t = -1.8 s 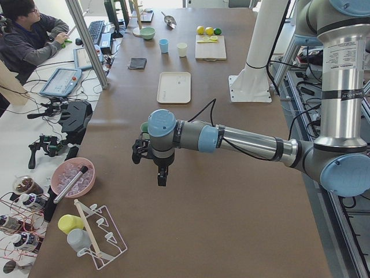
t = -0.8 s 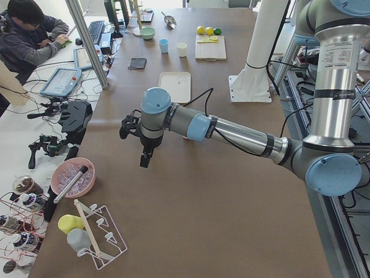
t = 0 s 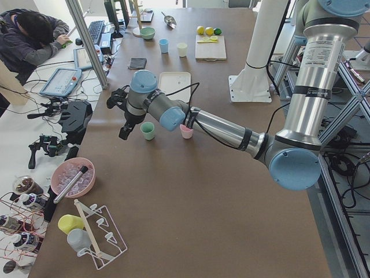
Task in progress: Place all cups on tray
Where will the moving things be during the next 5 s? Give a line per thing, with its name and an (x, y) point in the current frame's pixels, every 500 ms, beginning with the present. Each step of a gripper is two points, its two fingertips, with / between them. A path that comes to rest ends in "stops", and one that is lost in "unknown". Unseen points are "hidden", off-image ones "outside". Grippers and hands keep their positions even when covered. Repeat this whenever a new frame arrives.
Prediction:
green cup: (148, 131) (148, 131) (148, 131) (148, 131) (151, 121) (155, 104) (159, 88) (162, 90) (164, 92) stops
robot's left gripper: (125, 139)/(136, 125) (132, 134)/(139, 120) (136, 134)/(141, 121) (142, 140)/(146, 130) (145, 133)/(145, 132) (144, 110)/(144, 109) (159, 92)/(159, 91) (163, 93)/(163, 92) (162, 92)/(163, 87) (156, 89)/(159, 79) (153, 91)/(156, 80)
robot's right gripper: (177, 6)/(177, 2) (170, 19)/(172, 14) (168, 26)/(170, 22) (168, 27)/(170, 22) (167, 28)/(169, 23) (165, 32)/(167, 27) (165, 35)/(167, 30) (165, 36)/(168, 31) (165, 38)/(167, 34) (163, 40)/(166, 35) (164, 42)/(166, 39)

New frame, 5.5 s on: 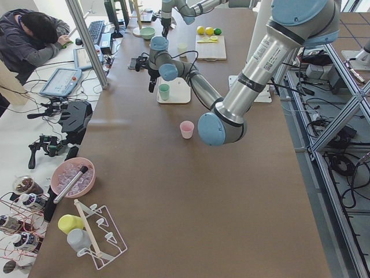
pink cup: (187, 130) (187, 130) (187, 130) (187, 130) (187, 130) (187, 130) (186, 128) (186, 126) (185, 121) (182, 102) (180, 91)
robot's left gripper: (151, 93)/(155, 81) (148, 104)/(153, 92) (154, 119)/(160, 106) (155, 120)/(161, 107) (155, 121)/(161, 109) (162, 132)/(167, 119) (177, 138)/(180, 125) (183, 140)/(185, 129) (184, 126)/(184, 126) (179, 102)/(179, 101) (180, 92)/(180, 92)
robot's right gripper: (165, 42)/(165, 41) (161, 42)/(161, 41) (163, 52)/(163, 52) (169, 66)/(169, 66) (168, 71)/(169, 70) (163, 59)/(168, 55) (162, 42)/(167, 38) (165, 34)/(168, 30) (169, 32)/(172, 28) (175, 34)/(177, 28) (178, 39)/(180, 33)

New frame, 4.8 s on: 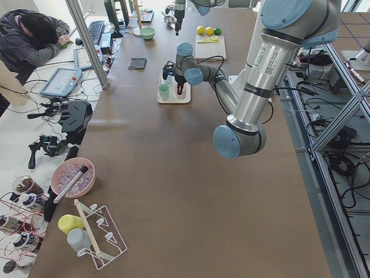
cream cup: hidden hidden hidden hidden hidden hidden (180, 51) (182, 60) (184, 69) (184, 73) (184, 74)
robot's left gripper: (179, 95)/(179, 94) (178, 91)/(178, 91) (176, 92)/(176, 91) (174, 88)/(175, 80) (166, 84)/(169, 73) (157, 88)/(161, 77) (146, 112)/(153, 100) (142, 144)/(151, 129) (148, 159)/(155, 142) (149, 161)/(156, 144) (151, 163)/(157, 146)
robot's right gripper: (177, 37)/(179, 32) (179, 40)/(181, 35) (180, 43)/(182, 37) (182, 46)/(184, 40) (184, 49)/(185, 45) (184, 48)/(184, 47) (181, 49)/(181, 48) (184, 58)/(184, 58) (185, 68)/(186, 67) (184, 71)/(185, 69) (177, 63)/(181, 58)

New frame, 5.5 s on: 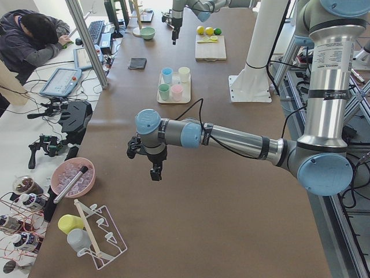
robot's left gripper: (159, 178)/(164, 160) (161, 190)/(167, 170) (163, 193)/(168, 173) (167, 197)/(171, 176) stops
robot's right gripper: (174, 46)/(176, 40) (175, 27)/(176, 22) (183, 12)/(182, 7) (192, 8)/(192, 3) stops

